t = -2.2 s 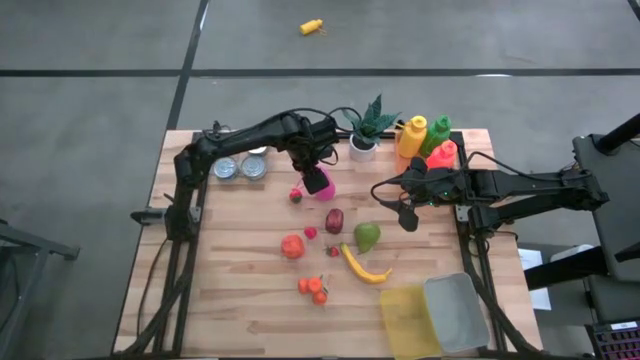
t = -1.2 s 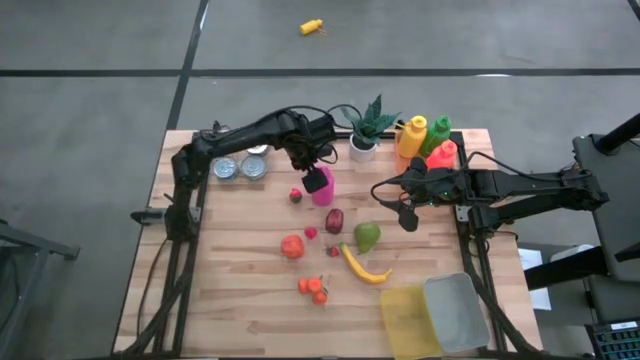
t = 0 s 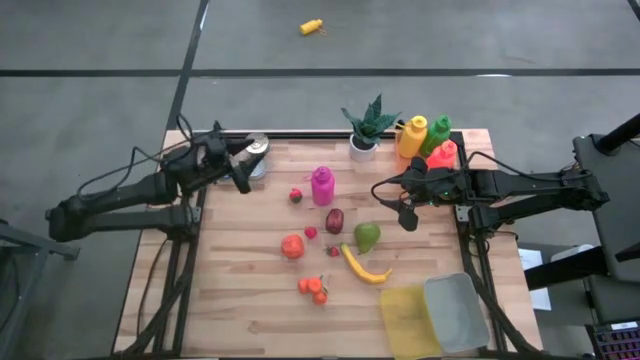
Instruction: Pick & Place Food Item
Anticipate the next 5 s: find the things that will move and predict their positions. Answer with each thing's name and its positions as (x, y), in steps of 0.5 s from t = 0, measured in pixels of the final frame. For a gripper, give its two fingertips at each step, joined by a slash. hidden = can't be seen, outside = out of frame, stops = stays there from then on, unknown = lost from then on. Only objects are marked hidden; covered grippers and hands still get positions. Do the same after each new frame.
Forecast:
robot's left gripper: (255, 141)/(264, 155) (254, 145)/(263, 159) (255, 149)/(263, 163) (255, 150)/(263, 162) (254, 157)/(263, 169) (249, 169)/(258, 182) (247, 172)/(256, 184) (244, 176)/(253, 189) stops
robot's right gripper: (381, 202)/(385, 183) (381, 202)/(385, 183) (381, 202)/(385, 183) (381, 202)/(385, 183) (379, 204)/(382, 183) (367, 203)/(370, 182) (349, 181)/(353, 159) (329, 176)/(333, 156) (322, 183)/(324, 164) (319, 185)/(322, 167) (319, 184)/(321, 168)

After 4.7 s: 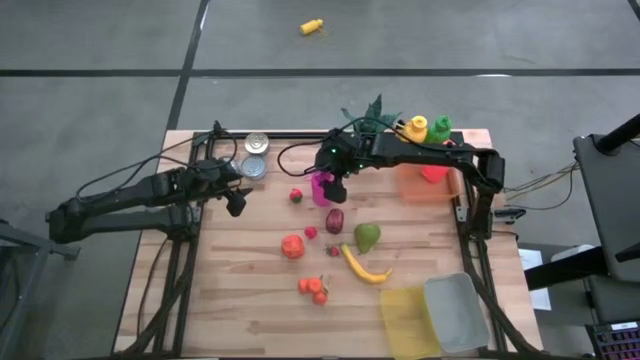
magenta squeeze bottle: (322, 187) (322, 187) (325, 185) (344, 174) (381, 160) (405, 158) (415, 163) (416, 166) stops
robot's right gripper: (319, 185)/(322, 167) (319, 184)/(320, 171) (320, 184)/(321, 171) (342, 168)/(347, 155) (384, 148)/(395, 139) (406, 147)/(420, 142) (413, 152)/(428, 150) (411, 158)/(425, 156) (411, 156)/(425, 156) (411, 156)/(425, 156) (408, 148)/(430, 147)

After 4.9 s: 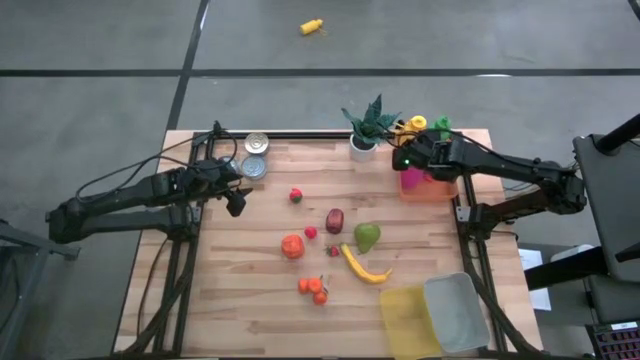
robot's right gripper: (408, 151)/(430, 150) (402, 133)/(424, 126) (367, 148)/(382, 130) (360, 182)/(366, 157) (356, 203)/(358, 178) (365, 225)/(360, 200) (374, 234)/(357, 217) (376, 239)/(359, 225) (375, 245)/(359, 229) stops

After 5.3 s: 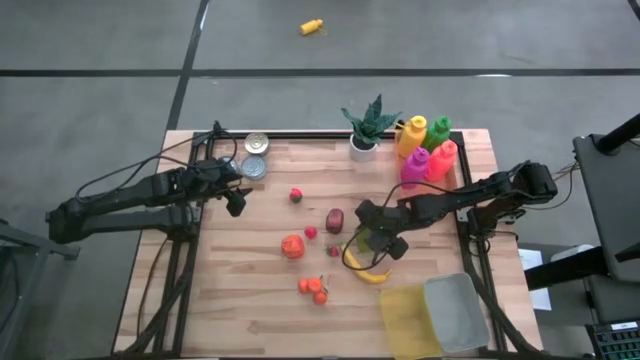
green pear: (367, 237) (367, 237) (368, 237) (385, 240) (407, 243) (429, 246) (440, 245) (447, 243) hidden (413, 235) (412, 232)
robot's right gripper: (370, 244)/(358, 230) (370, 244)/(359, 230) (370, 243)/(359, 229) (370, 242)/(360, 227) (382, 234)/(377, 216) (411, 225)/(416, 215) (415, 224)/(419, 217) (413, 228)/(421, 218) (423, 231)/(441, 222) (417, 228)/(436, 223) (410, 229)/(429, 226)

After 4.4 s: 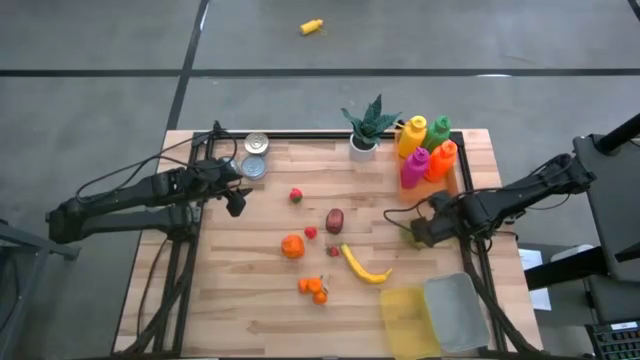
robot's right gripper: (422, 227)/(442, 221) (409, 228)/(427, 223) (410, 234)/(423, 220) (416, 241)/(416, 220) (416, 241)/(421, 221) (411, 242)/(416, 222) (410, 241)/(414, 226) stops

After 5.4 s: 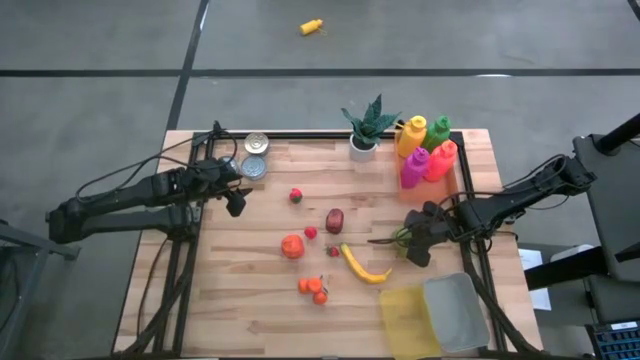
robot's right gripper: (405, 245)/(410, 232) (404, 246)/(409, 233) (405, 244)/(411, 230) (402, 243)/(408, 231) (399, 238)/(414, 228) (399, 239)/(416, 230) (398, 248)/(413, 234) (401, 256)/(408, 235) (399, 256)/(404, 233) (402, 260)/(406, 237) (401, 262)/(405, 238)

